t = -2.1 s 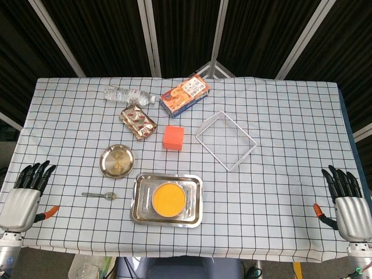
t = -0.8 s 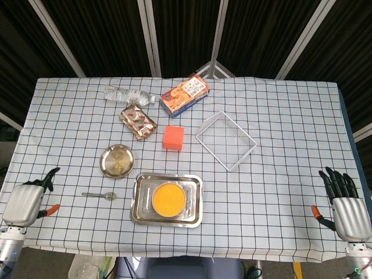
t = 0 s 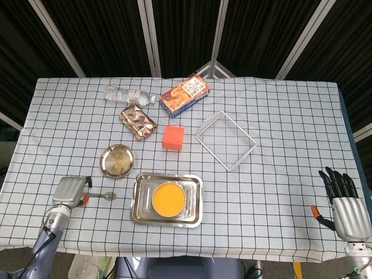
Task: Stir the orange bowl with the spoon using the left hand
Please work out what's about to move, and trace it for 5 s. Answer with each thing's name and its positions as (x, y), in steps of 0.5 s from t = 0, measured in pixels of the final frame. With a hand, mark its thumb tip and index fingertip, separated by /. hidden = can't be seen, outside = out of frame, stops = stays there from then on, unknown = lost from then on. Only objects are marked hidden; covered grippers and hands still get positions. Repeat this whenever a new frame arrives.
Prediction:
metal spoon: (101, 196) (101, 196) (101, 195) (106, 192) (121, 185) (147, 187) (158, 191) stops
left hand: (88, 196)/(90, 187) (96, 197)/(98, 191) (97, 196)/(98, 192) (101, 192)/(103, 189) (117, 185)/(118, 182) (142, 186)/(145, 183) (152, 189)/(155, 183) (149, 188)/(153, 180) (142, 187)/(146, 176) (147, 187)/(151, 177) (151, 187)/(154, 177)

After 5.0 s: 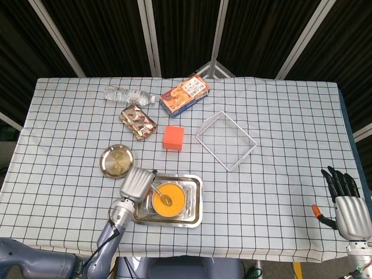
metal spoon: (159, 192) (159, 192) (163, 189) (164, 189) (161, 189) (163, 194) (166, 198) (168, 202) (168, 198) (170, 191) (169, 201)
left hand: (151, 187)/(154, 177) (152, 187)/(156, 178) (153, 187)/(156, 181) (152, 185)/(156, 179) (153, 185)/(157, 178) (158, 187)/(164, 181) (163, 192)/(168, 184) (164, 196)/(169, 187) (165, 191)/(170, 183) (167, 185)/(171, 176) (164, 192)/(170, 184)

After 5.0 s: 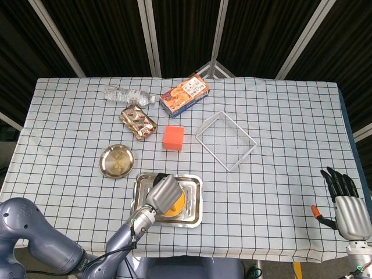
metal spoon: (169, 201) (168, 204) (169, 197) (167, 193) (160, 185) (165, 185) (166, 192) (163, 198) (161, 192) (167, 185) (169, 190)
left hand: (164, 192)/(170, 184) (164, 196)/(170, 187) (166, 189)/(171, 180) (162, 187)/(167, 177) (155, 179)/(161, 170) (159, 180)/(165, 171) (160, 187)/(168, 178) (158, 193)/(169, 184) (156, 187)/(166, 178) (161, 180)/(172, 170) (163, 186)/(174, 176)

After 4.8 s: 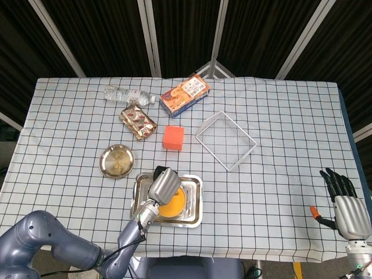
metal spoon: (170, 188) (169, 193) (167, 196) (164, 192) (163, 190) (164, 195) (163, 200) (164, 196) (163, 191) (159, 190) (156, 187)
left hand: (164, 184)/(174, 174) (162, 188)/(174, 179) (161, 190)/(174, 180) (159, 186)/(172, 177) (158, 185)/(171, 176) (158, 189)/(172, 181) (158, 194)/(172, 186) (158, 189)/(171, 181) (158, 185)/(171, 176) (153, 184)/(167, 175) (150, 182)/(164, 173)

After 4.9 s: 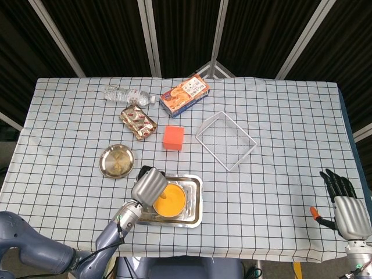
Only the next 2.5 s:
metal spoon: (156, 189) (153, 181) (110, 156) (112, 159) (109, 158) (107, 158)
left hand: (151, 183)/(164, 174) (146, 176)/(160, 166) (106, 151)/(116, 139) (108, 155)/(116, 144) (105, 156)/(111, 144) (101, 155)/(105, 139)

